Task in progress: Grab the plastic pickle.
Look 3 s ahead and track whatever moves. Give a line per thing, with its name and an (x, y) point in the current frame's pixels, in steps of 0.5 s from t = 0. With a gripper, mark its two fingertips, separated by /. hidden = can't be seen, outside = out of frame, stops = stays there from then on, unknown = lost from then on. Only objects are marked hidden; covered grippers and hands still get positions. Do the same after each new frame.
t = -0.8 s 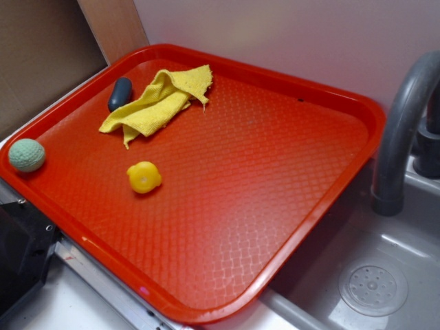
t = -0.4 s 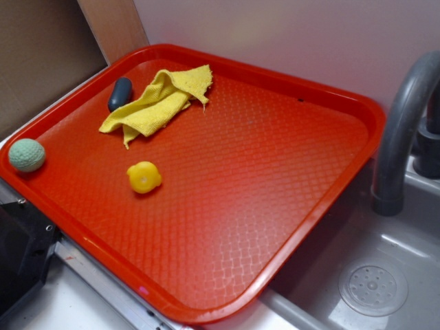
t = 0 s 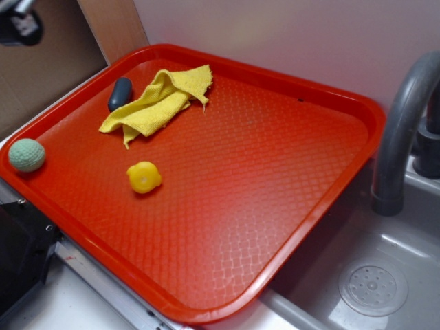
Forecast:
dark green plastic pickle: (120, 96) (120, 96) (120, 96) (120, 96) (120, 96) (109, 84) (74, 29)
robot's right gripper: outside/(28, 29) (37, 49)/(86, 39) (74, 63)/(117, 53) (99, 83)/(140, 77) (110, 93)/(145, 89) (109, 87)/(135, 89) (81, 14)/(108, 21)

